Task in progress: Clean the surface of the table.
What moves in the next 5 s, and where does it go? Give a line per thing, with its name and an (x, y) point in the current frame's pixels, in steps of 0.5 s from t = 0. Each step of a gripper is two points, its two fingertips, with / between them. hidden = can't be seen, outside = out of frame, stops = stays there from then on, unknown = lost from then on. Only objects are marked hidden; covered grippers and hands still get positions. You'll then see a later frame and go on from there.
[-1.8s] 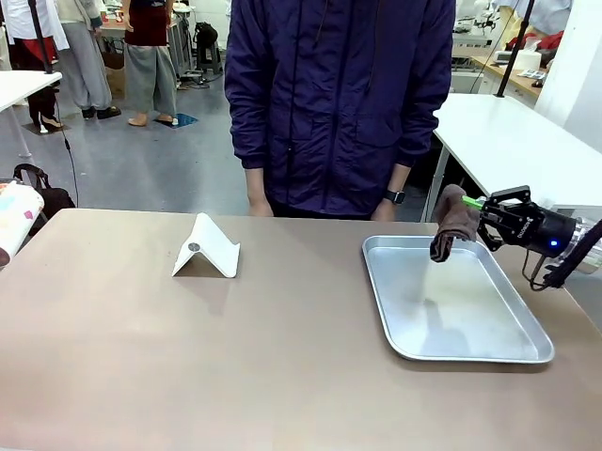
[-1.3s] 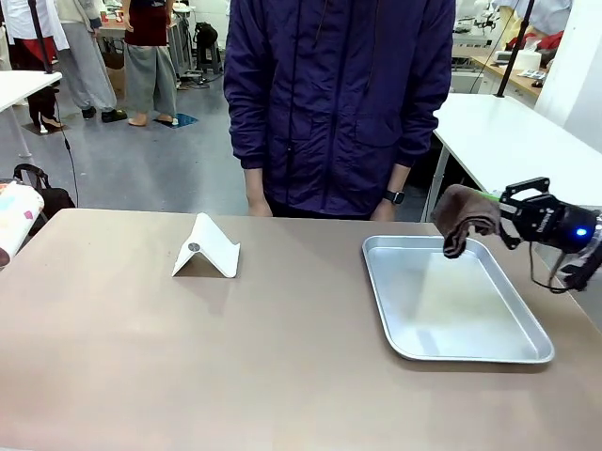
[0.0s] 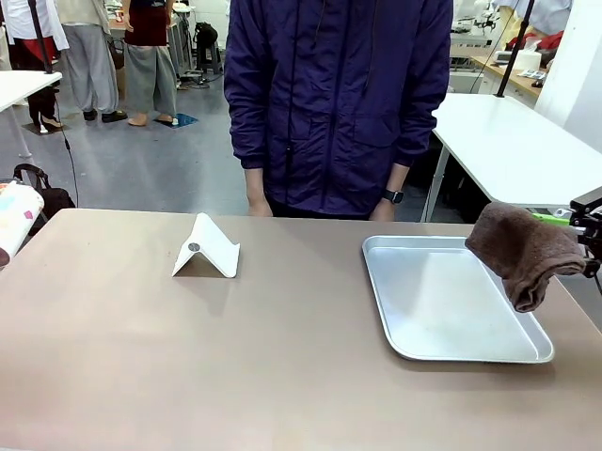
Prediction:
brown cloth: (524, 251) (524, 251) (524, 251) (464, 248) (404, 244) (353, 244) (336, 254) (319, 265) (317, 274) (319, 283) (319, 286)
pink lint roller with black handle: (6, 221) (6, 221) (6, 221) (44, 208) (82, 195) (120, 187) (155, 197) (190, 207) (203, 212) (210, 217) (212, 225)
robot's left gripper: outside outside outside outside outside (103, 157)/(99, 168) (171, 186)/(165, 196) (175, 188)/(169, 198) (177, 189)/(170, 198) (197, 190)/(189, 196) (201, 203)/(193, 207)
robot's right gripper: (533, 225)/(534, 220) (533, 225)/(534, 220) (533, 225)/(534, 220) (531, 225)/(533, 220) (441, 210)/(442, 205) (346, 226)/(345, 222) (315, 246)/(314, 243) (314, 250)/(313, 247) (313, 253)/(312, 250) (320, 270)/(319, 267) (323, 275)/(322, 272)

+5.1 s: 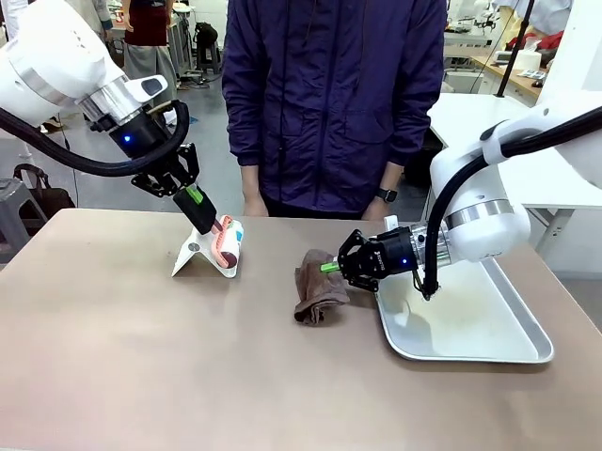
brown cloth: (319, 287) (319, 287) (319, 287) (319, 287) (319, 287) (321, 289) (327, 285) (336, 288) (342, 292) stops
robot's left gripper: (201, 203)/(193, 207) (201, 205)/(193, 209) (204, 211)/(195, 215) (206, 215)/(197, 220) (213, 213)/(182, 228) (211, 207)/(176, 225) (200, 195)/(164, 216) (162, 186)/(130, 217) (104, 177)/(84, 221) (109, 177)/(99, 225) (99, 189)/(96, 238)
robot's right gripper: (323, 275)/(322, 272) (322, 275)/(321, 272) (321, 274)/(320, 271) (321, 275)/(320, 272) (329, 288)/(319, 258) (332, 289)/(320, 251) (331, 278)/(310, 243) (359, 266)/(323, 245) (373, 261)/(339, 230) (388, 284)/(374, 238) (466, 279)/(480, 232)

